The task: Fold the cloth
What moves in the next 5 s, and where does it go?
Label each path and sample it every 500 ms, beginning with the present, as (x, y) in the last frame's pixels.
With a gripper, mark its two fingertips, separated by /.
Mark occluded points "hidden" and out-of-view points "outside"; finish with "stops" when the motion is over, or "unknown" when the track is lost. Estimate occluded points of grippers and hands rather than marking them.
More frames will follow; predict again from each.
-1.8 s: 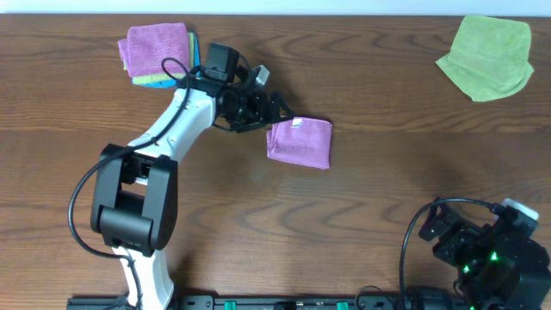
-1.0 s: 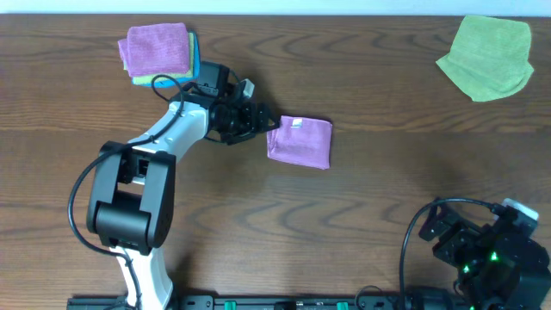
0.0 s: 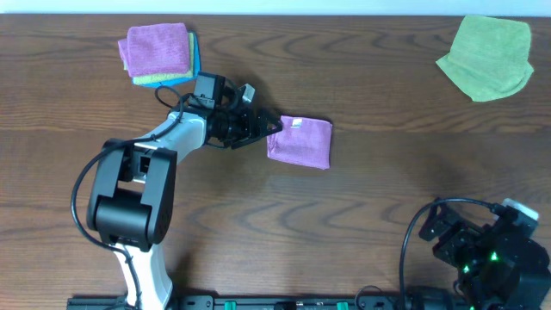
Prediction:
folded purple cloth with white tag: (300, 142) (300, 142) (314, 145) (315, 137) (294, 113) (258, 84) (219, 55) (188, 32) (183, 33) (178, 34) (173, 38)
robot's left gripper: (262, 137)/(282, 129) (272, 139)/(289, 130) (295, 147)/(295, 147) (296, 139)/(297, 139) (270, 107)/(271, 107) (260, 77)/(260, 77) (236, 50)/(237, 50) (176, 25)/(176, 25) (171, 22)/(172, 22) (167, 32)/(168, 32) (143, 40)/(143, 40)

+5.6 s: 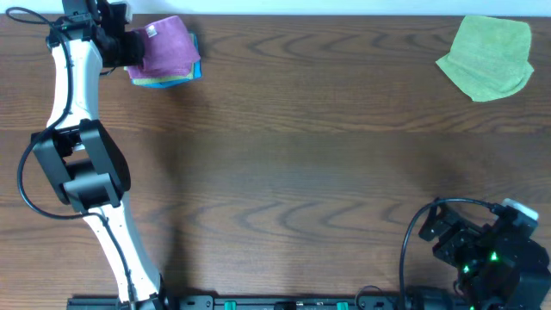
robot's left gripper: (141, 53)/(141, 53) (112, 48)/(148, 44) (94, 36)/(132, 28) (123, 10)/(161, 1) (145, 13)/(183, 5) (137, 13)/(176, 2) (143, 31)/(178, 14) (136, 57)/(171, 36) (151, 46)/(152, 45) (144, 42)/(145, 41) (143, 45)/(143, 44)

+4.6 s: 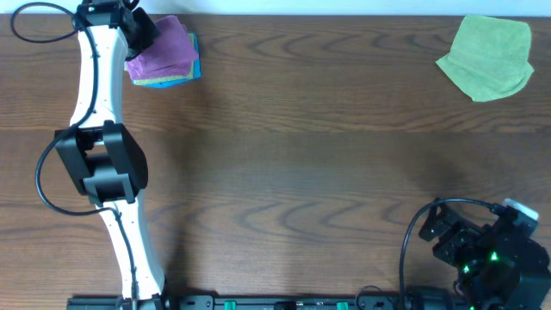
robot's left gripper: (144, 42)/(144, 41) (140, 45)/(141, 44) (138, 42)/(139, 42) (141, 25)/(142, 25) (146, 46)/(147, 45) (126, 21)/(127, 21) (133, 19)/(139, 15) (99, 43)/(146, 17) (36, 120)/(100, 85) (20, 233)/(72, 192) (65, 216)/(115, 190)

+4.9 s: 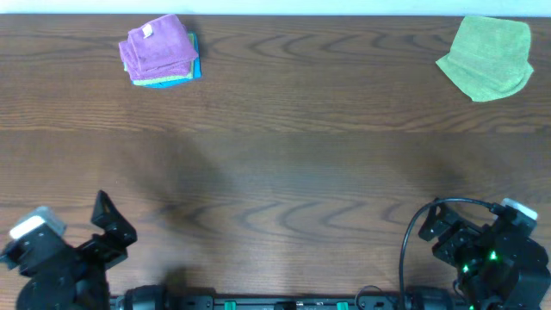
robot's left gripper: (56, 219)/(107, 190) (97, 206)/(142, 187) (123, 199)/(165, 187) (132, 202)/(172, 191) stops
robot's right gripper: (436, 199)/(481, 224) (436, 199)/(481, 224) (436, 199)/(481, 224) (436, 199)/(481, 224) (436, 199)/(481, 224) (436, 199)/(481, 224) (436, 199)/(481, 224) (436, 199)/(481, 224) (449, 230)/(496, 259) (466, 218)/(513, 245) (437, 192)/(479, 213)

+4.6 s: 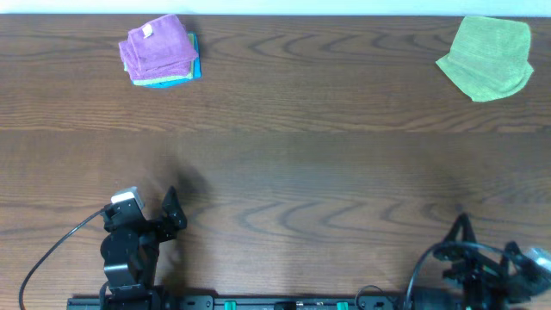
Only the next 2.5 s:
robot's right gripper: (460, 212)/(506, 238) (433, 191)/(474, 212) (419, 194)/(458, 215) (410, 200)/(448, 220) stops

